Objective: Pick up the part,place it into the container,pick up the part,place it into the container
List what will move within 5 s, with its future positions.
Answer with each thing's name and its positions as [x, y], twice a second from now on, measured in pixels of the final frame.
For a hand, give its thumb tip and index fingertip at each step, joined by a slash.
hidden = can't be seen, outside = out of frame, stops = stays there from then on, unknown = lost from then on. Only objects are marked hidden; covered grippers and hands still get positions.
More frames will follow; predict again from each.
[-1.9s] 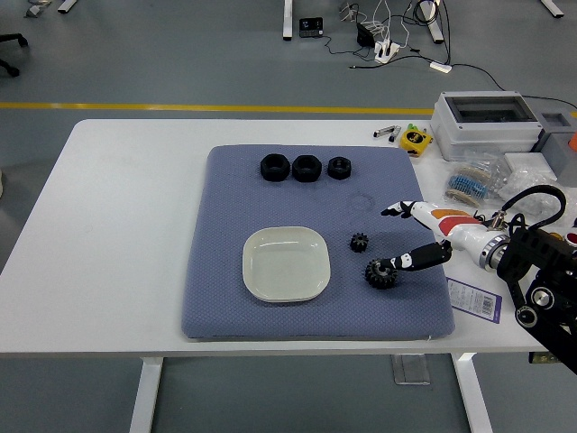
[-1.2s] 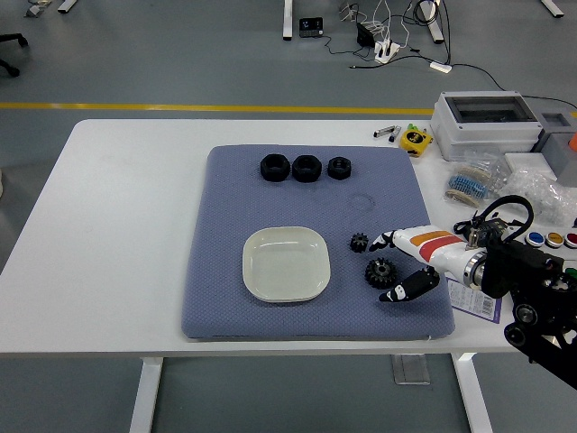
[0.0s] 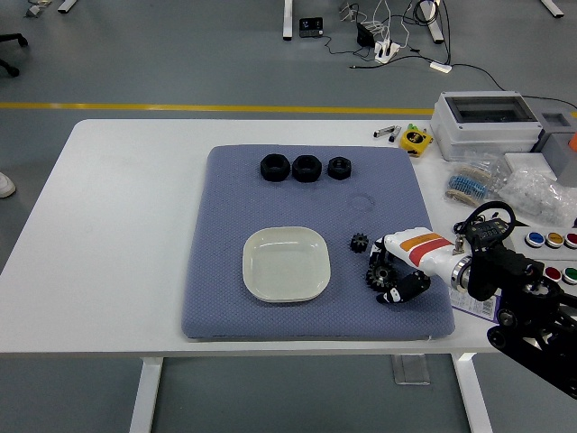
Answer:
large black gear: [381, 275] [380, 272] [358, 258] [317, 248] [293, 264] [291, 269] stops
five-fingered robot hand: [377, 299]/[371, 265] [377, 290]/[369, 260] [354, 278]/[347, 246] [316, 268]/[306, 235] [292, 283]/[281, 252] [295, 266]/[277, 212] [314, 252]/[297, 189] [343, 254]/[330, 200] [356, 258]/[348, 214] [358, 259]/[353, 223] [357, 253]/[356, 233]

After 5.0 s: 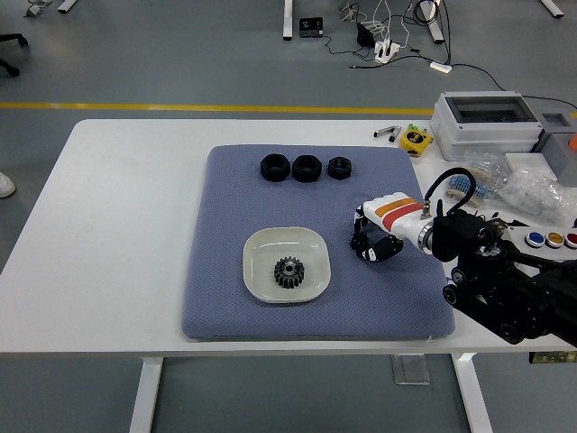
small black gear: [359, 243] [359, 240] [356, 236] [328, 228] [293, 255] [289, 262] stops
five-fingered robot hand: [357, 253]/[356, 233] [360, 251]/[358, 232] [358, 247]/[353, 228] [329, 239]/[324, 220] [302, 268]/[287, 247] [300, 276]/[285, 255] [298, 278]/[284, 256] [297, 278]/[279, 251] [296, 281]/[270, 242] [288, 267]/[265, 222] [258, 171]/[252, 105]

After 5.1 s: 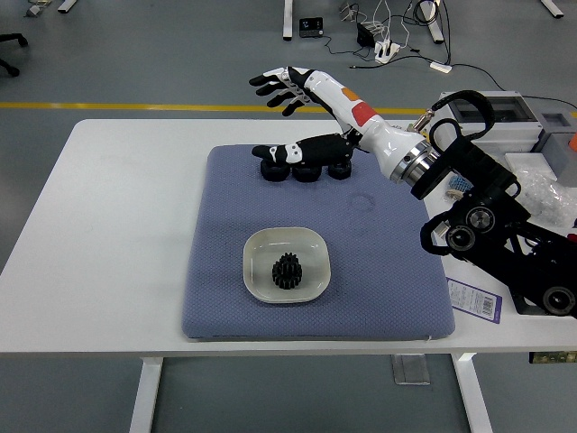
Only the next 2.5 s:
five-fingered robot hand: [252, 152]/[250, 82] [353, 18]/[317, 1] [497, 0]/[423, 22] [513, 34]/[461, 63] [525, 39]/[482, 65] [530, 43]/[490, 68]

